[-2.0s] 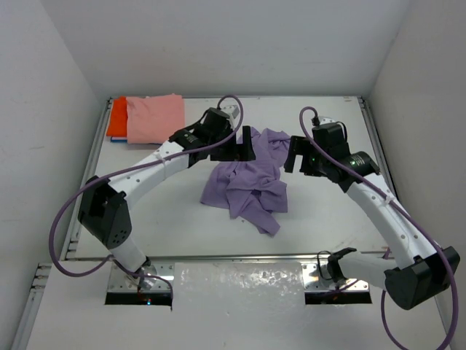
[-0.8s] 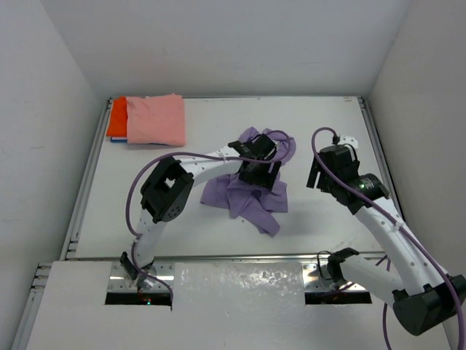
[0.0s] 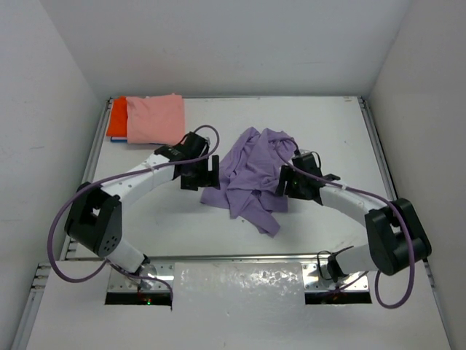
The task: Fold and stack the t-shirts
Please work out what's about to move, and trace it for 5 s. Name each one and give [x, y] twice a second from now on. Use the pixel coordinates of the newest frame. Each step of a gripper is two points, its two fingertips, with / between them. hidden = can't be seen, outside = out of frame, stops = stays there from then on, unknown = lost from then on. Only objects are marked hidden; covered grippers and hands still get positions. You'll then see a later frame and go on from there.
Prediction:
purple t-shirt: [253, 179] [253, 179] [255, 179] [256, 176] [250, 169] [251, 168] [256, 171] [262, 174] stops
robot's left gripper: [198, 189]/[219, 187] [193, 192]/[213, 190] [195, 194]/[215, 192] [206, 193]/[207, 193] [196, 144]/[198, 143] [173, 123]/[174, 123] [188, 125]/[209, 122] [217, 184]/[232, 189] [223, 214]/[239, 220] [228, 219]/[242, 226] [233, 220]/[235, 221]
robot's right gripper: [277, 191]/[293, 194] [273, 191]/[279, 192] [284, 182]/[285, 182] [314, 173]/[314, 173] [337, 159]/[337, 159] [366, 147]/[366, 147] [358, 165]/[359, 165] [350, 174]/[351, 174] [349, 182]/[350, 182] [352, 182]/[352, 182] [354, 184]/[354, 184]

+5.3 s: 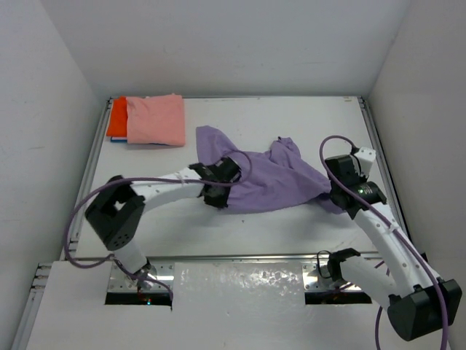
purple t-shirt: [264, 175] [261, 179] [255, 182] [249, 182] [249, 182] [249, 181] [249, 169] [244, 175] [237, 182] stops
robot's left gripper: [219, 206]/[220, 206] [182, 188]/[184, 188] [166, 186]/[167, 185] [158, 183]/[160, 182] [159, 177]/[160, 176] [160, 176]/[162, 176] [164, 138]/[166, 137] [162, 119]/[164, 118] [168, 172]/[170, 171] stops
robot's right gripper: [351, 190]/[351, 190] [328, 220]/[337, 224] [325, 220]/[340, 227] [320, 224]/[332, 233] [321, 234]/[330, 241] [324, 234]/[324, 234] [356, 142]/[357, 143] [388, 123]/[391, 125] [314, 209]/[323, 213] [301, 225]/[312, 228] [295, 227]/[306, 230]

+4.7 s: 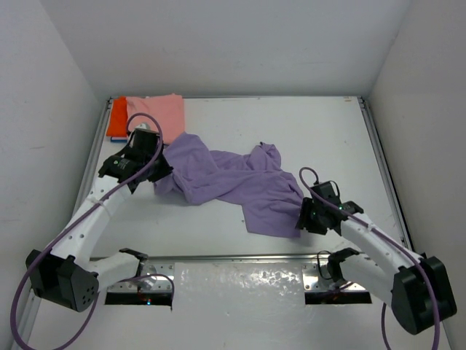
purple t-shirt: [234, 182] [234, 182] [235, 182] [235, 183] [242, 161] [260, 155] [269, 176] [260, 174] [253, 149] [251, 147] [251, 153]
robot's left gripper: [169, 171]/[170, 170] [169, 171]/[170, 170] [168, 170]/[169, 169] [168, 165]/[170, 164] [167, 125]/[169, 124] [135, 101]/[136, 100] [129, 99]/[130, 97] [177, 104]/[179, 103] [178, 90]/[179, 89] [168, 89]/[170, 88] [171, 119]/[174, 117]
robot's right gripper: [297, 226]/[308, 229] [293, 229]/[304, 231] [291, 225]/[300, 227] [300, 227]/[300, 227] [342, 154]/[343, 155] [436, 122]/[437, 122] outside [357, 75]/[357, 76] [333, 82]/[334, 82] [326, 111]/[327, 111] [324, 139]/[325, 140]

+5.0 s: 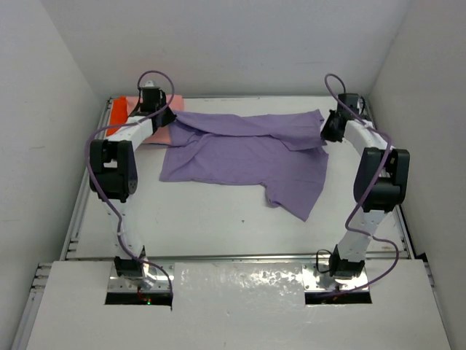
purple t-shirt: [251, 153] [251, 153] [251, 153] [251, 153] [251, 153] [253, 154] [258, 159] [267, 168] [269, 173] stops
robot's left gripper: [172, 117]/[173, 116] [161, 118]/[178, 110] [163, 169]/[179, 163] [163, 175]/[179, 169] [162, 173]/[178, 167] [169, 170]/[172, 169] [171, 172]/[173, 172] [183, 187]/[185, 186] [180, 194]/[188, 191] [178, 183]/[192, 178] [179, 192]/[191, 188]
robot's right gripper: [324, 137]/[325, 138] [322, 143]/[336, 150] [316, 187]/[330, 195] [313, 190]/[326, 198] [316, 182]/[328, 189] [318, 186]/[319, 187] [335, 188]/[336, 188] [348, 196]/[348, 196] [353, 201]/[358, 203] [348, 201]/[360, 209] [335, 227]/[345, 236]

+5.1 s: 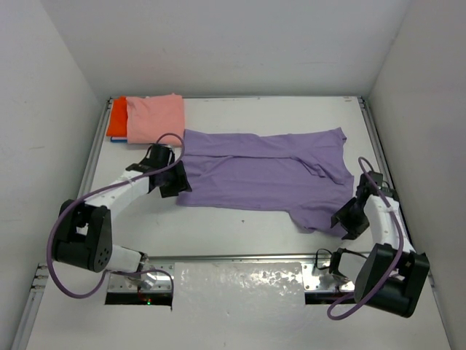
robot's left gripper: [179, 193]/[191, 190] [195, 191]/[206, 188] [195, 186]/[206, 184] [194, 187]/[204, 185] [193, 186]/[204, 184] [193, 186]/[204, 184] [193, 186]/[204, 184] [192, 186]/[202, 184] [180, 183]/[190, 180] [177, 191]/[188, 188] [176, 195]/[187, 192]
robot's right gripper: [333, 228]/[343, 237] [325, 214]/[333, 220] [308, 208]/[316, 208] [301, 225]/[312, 223] [302, 229]/[312, 227] [299, 222]/[299, 222] [289, 215]/[290, 214] [304, 214]/[317, 214] [325, 232]/[336, 237] [321, 239]/[330, 244] [329, 235]/[329, 236]

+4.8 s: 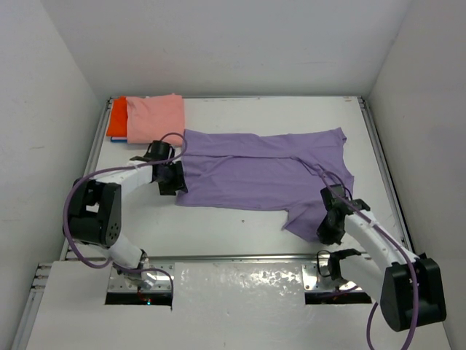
robot's left gripper: [177, 194]/[187, 191] [176, 197]/[186, 194] [175, 188]/[187, 185] [174, 188]/[186, 185] [174, 195]/[185, 192] [175, 203]/[186, 200] [183, 204]/[186, 203] [184, 203]/[185, 203] [182, 205]/[184, 204] [184, 192]/[185, 191] [185, 176]/[186, 175]
robot's right gripper: [323, 241]/[324, 241] [334, 230]/[335, 231] [323, 238]/[333, 245] [324, 240]/[328, 244] [336, 234]/[336, 235] [348, 233]/[349, 234] [352, 231]/[352, 232] [360, 224]/[360, 224] [362, 230]/[362, 230] [363, 214]/[364, 214] [362, 197]/[363, 198]

